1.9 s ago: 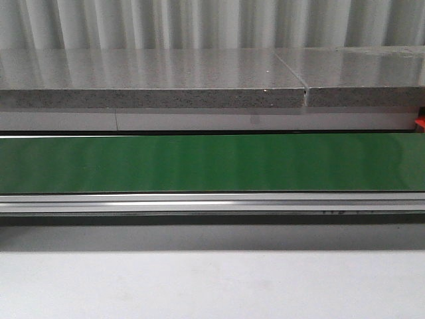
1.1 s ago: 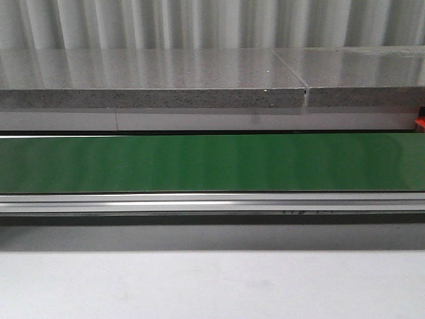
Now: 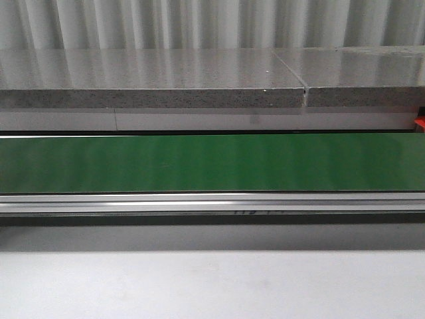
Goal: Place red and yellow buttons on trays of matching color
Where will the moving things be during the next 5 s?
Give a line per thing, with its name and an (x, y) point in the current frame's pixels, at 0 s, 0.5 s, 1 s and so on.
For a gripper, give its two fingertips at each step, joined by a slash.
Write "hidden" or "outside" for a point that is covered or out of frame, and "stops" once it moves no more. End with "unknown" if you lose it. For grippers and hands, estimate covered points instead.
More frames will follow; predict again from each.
yellow push button: hidden hidden hidden hidden (2, 163) (8, 157) (19, 148) (33, 144) (54, 144) (75, 144) (97, 144)

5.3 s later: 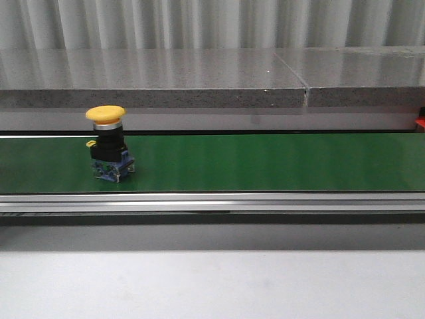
yellow push button: (110, 144) (129, 144) (151, 143) (172, 143) (192, 143) (212, 142) (232, 142) (252, 142) (274, 142) (307, 133) (367, 98)
red push button: hidden hidden hidden hidden hidden hidden (32, 138) (51, 137) (71, 137) (91, 137) (111, 136)
robot's right gripper: outside outside outside outside outside outside outside outside (308, 115)/(347, 115) (281, 137)/(300, 135) (386, 77)/(410, 75)

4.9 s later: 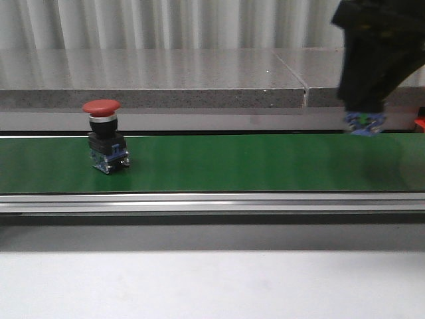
red push button: (106, 136) (129, 136) (151, 136) (172, 136) (193, 136) (211, 135) (228, 135) (246, 135) (265, 135) (284, 134) (325, 81)
robot's right gripper: (342, 101)/(363, 98) outside outside outside outside outside outside (380, 87)/(418, 79) (306, 144)/(338, 129) (258, 131)/(288, 120) (290, 112)/(305, 105)

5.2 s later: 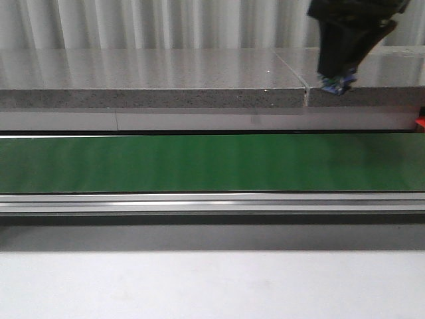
robot's right gripper: (329, 69)/(346, 65) outside outside outside outside outside outside outside outside stops

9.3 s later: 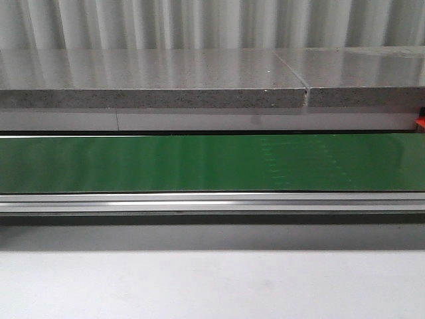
red push button: hidden hidden hidden hidden hidden hidden (4, 141) (19, 140) (43, 140) (68, 139) (88, 139)

